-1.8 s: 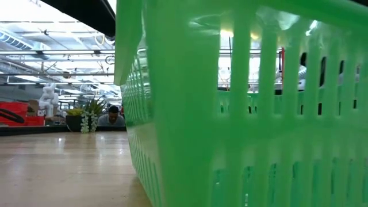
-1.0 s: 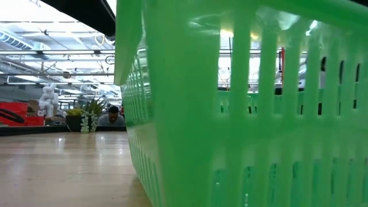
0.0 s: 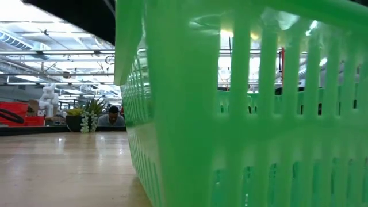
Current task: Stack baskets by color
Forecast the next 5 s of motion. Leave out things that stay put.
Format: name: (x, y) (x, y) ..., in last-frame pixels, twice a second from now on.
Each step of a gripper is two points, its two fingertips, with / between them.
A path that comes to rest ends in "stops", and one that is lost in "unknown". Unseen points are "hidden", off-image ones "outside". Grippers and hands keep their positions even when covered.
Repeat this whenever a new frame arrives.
robot's left gripper: (129, 42)/(127, 46) (128, 88)/(127, 93) (124, 68)/(122, 73) (131, 66)/(129, 69) (132, 66)/(130, 70) (138, 63)/(137, 67) (138, 63)/(137, 67) (136, 62)/(134, 66) (120, 12)/(117, 11) (90, 48)/(86, 52) (87, 58)/(86, 61)
robot's right gripper: (334, 22)/(324, 34) outside outside outside outside outside outside outside outside outside (208, 15)/(208, 15)

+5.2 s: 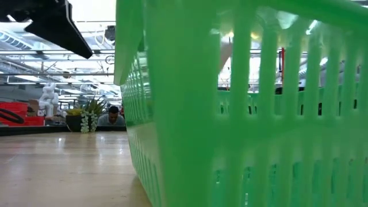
white plastic bin: (197, 55) (197, 71) (197, 88) (197, 98) (197, 98) (197, 99) (197, 99) stops
robot's left gripper: (91, 54)/(90, 56) (101, 65)/(100, 66) (107, 69)/(107, 70) (107, 69)/(107, 71) (107, 69)/(107, 71) (107, 69)/(107, 70) (107, 69)/(107, 70) (107, 69)/(107, 70) (107, 69)/(107, 70) (154, 46)/(153, 48) (177, 54)/(171, 60)
robot's right gripper: (202, 36)/(202, 36) (199, 65)/(199, 65) (199, 69)/(199, 69) (201, 79)/(201, 79) (202, 80)/(202, 80) (202, 80)/(202, 80) (204, 80)/(204, 80) (205, 81)/(205, 81) (204, 79)/(203, 79) (214, 36)/(213, 39) (241, 39)/(239, 42)

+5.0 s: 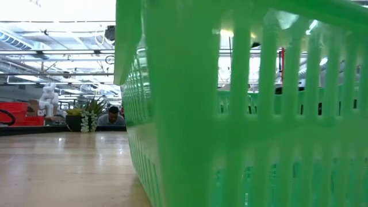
white plastic bin: (195, 102) (194, 95) (193, 85) (193, 85) (193, 88) (193, 93) (193, 100) (193, 106) stops
robot's left gripper: (177, 54)/(171, 60) (167, 73)/(165, 74) (167, 70)/(167, 70) (166, 69)/(166, 69) (168, 69)/(167, 69) (167, 77)/(166, 77) (161, 80)/(161, 80) (151, 78)/(151, 77) (143, 82)/(142, 82) (154, 92)/(153, 92) (157, 101)/(157, 101)
robot's right gripper: (241, 39)/(239, 42) (248, 39)/(246, 42) (247, 38)/(244, 41) (247, 38)/(245, 41) (247, 38)/(245, 41) (247, 38)/(245, 41) (247, 38)/(245, 41) (250, 41)/(247, 44) (248, 53)/(245, 55) (244, 49)/(242, 52) (251, 36)/(248, 42)

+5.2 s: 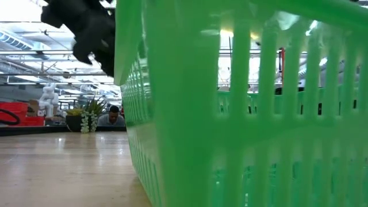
green slotted plastic basket: (253, 106) (253, 106) (253, 106) (253, 106) (212, 94) (186, 66) (185, 25) (188, 23) (192, 21) (190, 49) (189, 81)
robot's left gripper: (159, 90)/(158, 90) (121, 59)/(117, 57) (74, 37)/(67, 33) (44, 22)/(33, 15) (40, 20)/(29, 12) (39, 22)/(29, 16) (51, 78)/(45, 76) (60, 38)/(54, 35) (66, 24)/(61, 21) (66, 25)/(61, 22) (67, 26)/(62, 23)
robot's right gripper: (255, 29)/(251, 36) outside/(264, 11) outside outside/(346, 66) outside (281, 17)/(280, 18) outside outside outside (208, 41)/(208, 41) (209, 57)/(209, 57)

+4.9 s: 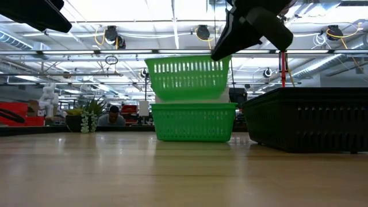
green slotted plastic basket: (188, 78) (191, 93) (193, 107) (195, 119) stops
robot's left gripper: (66, 26)/(62, 23) (68, 26)/(63, 23) (69, 26)/(64, 23) (79, 21)/(75, 18) outside (95, 18)/(94, 16) (90, 38)/(89, 37) (87, 50)/(85, 49) (74, 43)/(71, 41) (69, 33)/(66, 31) (76, 40)/(73, 38)
robot's right gripper: (207, 56)/(207, 56) (213, 74)/(213, 74) (210, 77)/(210, 75) (219, 13)/(218, 15) outside (260, 7)/(260, 7) (273, 39)/(273, 39) (278, 48)/(278, 48) (279, 56)/(279, 56) (280, 58)/(280, 58) (281, 53)/(281, 53)

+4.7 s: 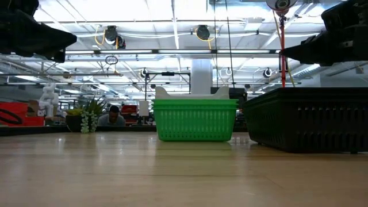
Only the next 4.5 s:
robot's left gripper: (73, 36)/(70, 35) (76, 40)/(73, 39) (76, 42)/(73, 40) (68, 35)/(65, 34) (70, 33)/(67, 31) (79, 42)/(76, 41) (81, 43)/(79, 42) stops
robot's right gripper: (280, 54)/(280, 54) (287, 49)/(287, 49) (294, 46)/(294, 46) stops

